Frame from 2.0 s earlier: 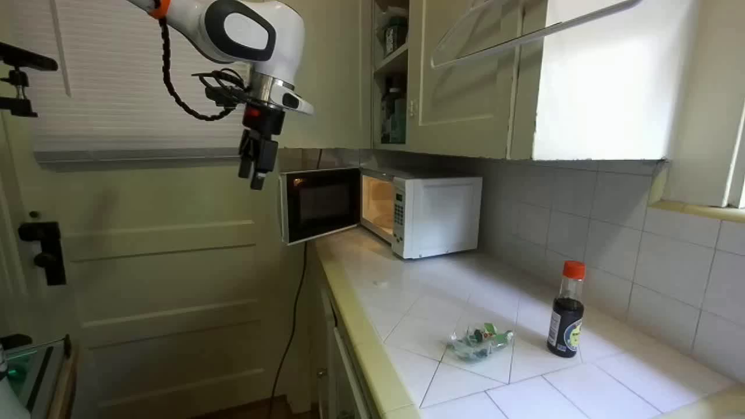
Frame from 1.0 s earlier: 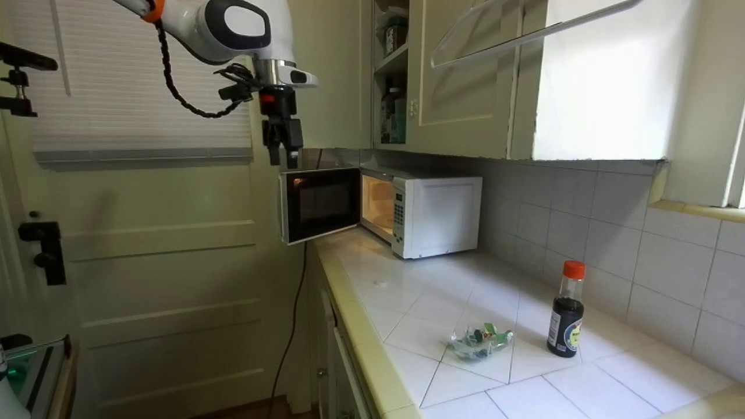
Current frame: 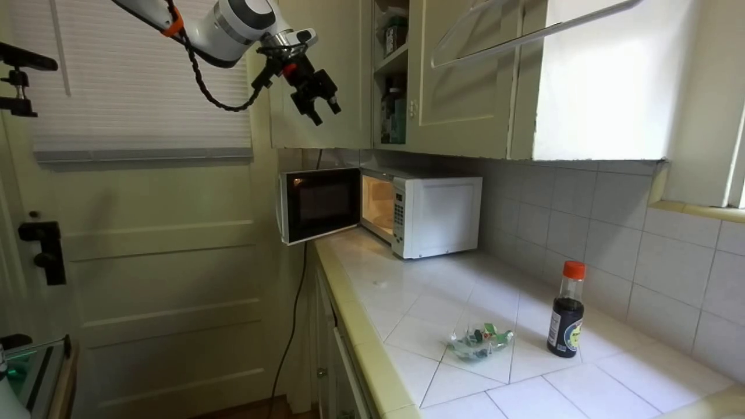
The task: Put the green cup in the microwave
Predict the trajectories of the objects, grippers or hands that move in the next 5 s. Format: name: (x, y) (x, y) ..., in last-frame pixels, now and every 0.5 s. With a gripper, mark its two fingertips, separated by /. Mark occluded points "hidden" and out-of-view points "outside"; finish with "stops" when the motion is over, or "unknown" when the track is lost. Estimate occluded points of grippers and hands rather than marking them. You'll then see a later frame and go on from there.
gripper: (339, 113)/(322, 124) (363, 95)/(347, 105) (384, 92)/(369, 102) (385, 90)/(374, 102) (383, 109)/(371, 119) (389, 114)/(376, 121) (394, 96)/(382, 102) (399, 113)/(388, 117) (403, 125)/(391, 128) (410, 127)/(398, 131) (413, 128)/(401, 133)

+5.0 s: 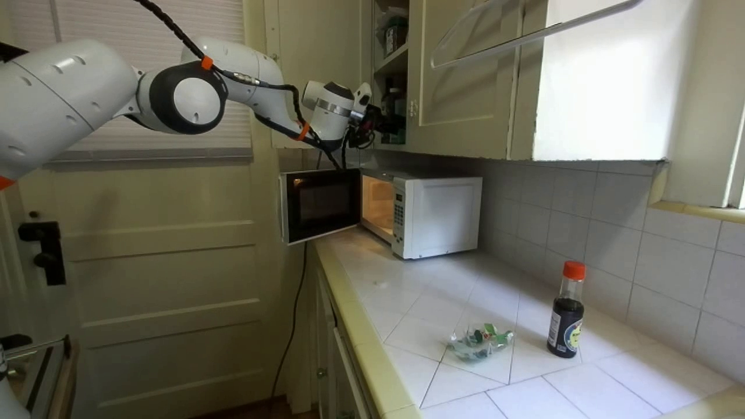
green cup: (403, 121) (403, 121) (392, 121) (384, 125) (364, 144) (359, 172) (357, 197) (374, 199) stops
gripper: (413, 128)/(401, 133) (414, 129)/(403, 134) (398, 129)/(387, 134) (389, 134)/(377, 138) (371, 153)/(358, 159) (336, 200)/(322, 201) (362, 206)/(351, 209) (382, 210)/(371, 214) (379, 209)/(367, 213) (380, 210)/(368, 214) (383, 215)/(371, 218)

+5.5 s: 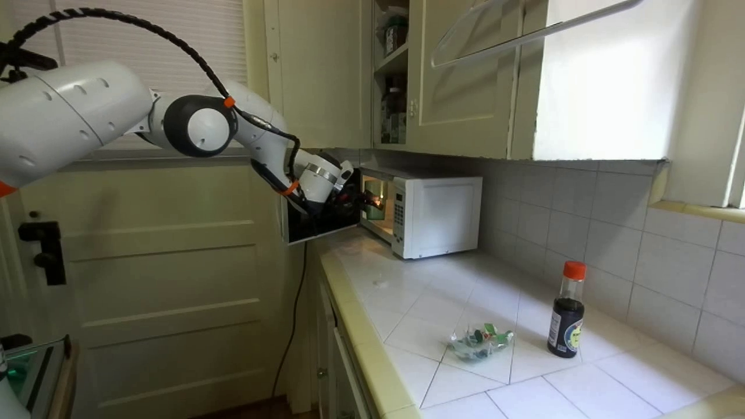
green cup: (375, 199) (379, 201) (382, 201) (383, 199) (384, 201) stops
gripper: (382, 208)/(370, 211) (389, 209)/(376, 212) (390, 210)/(377, 212) (392, 207)/(380, 209) (393, 208)/(381, 209) (392, 214)/(380, 214) (396, 214)/(383, 215) (396, 213)/(384, 214) (396, 213)/(384, 215) (399, 213)/(388, 214) (393, 214)/(381, 215)

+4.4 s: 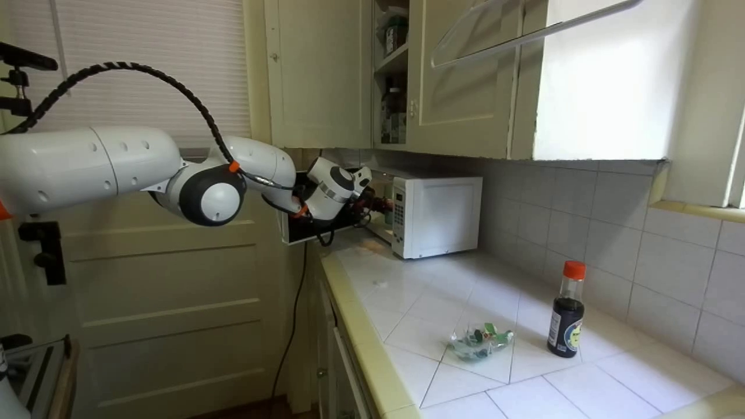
gripper: (400, 213)/(389, 213) (394, 214)/(382, 215) (392, 214)/(377, 214) (389, 214)/(373, 214) (384, 217)/(370, 217) (377, 219)/(364, 219) (378, 220)/(365, 223) (377, 218)/(365, 223) (368, 225)/(359, 231) (366, 225)/(359, 230) (359, 222)/(353, 227)

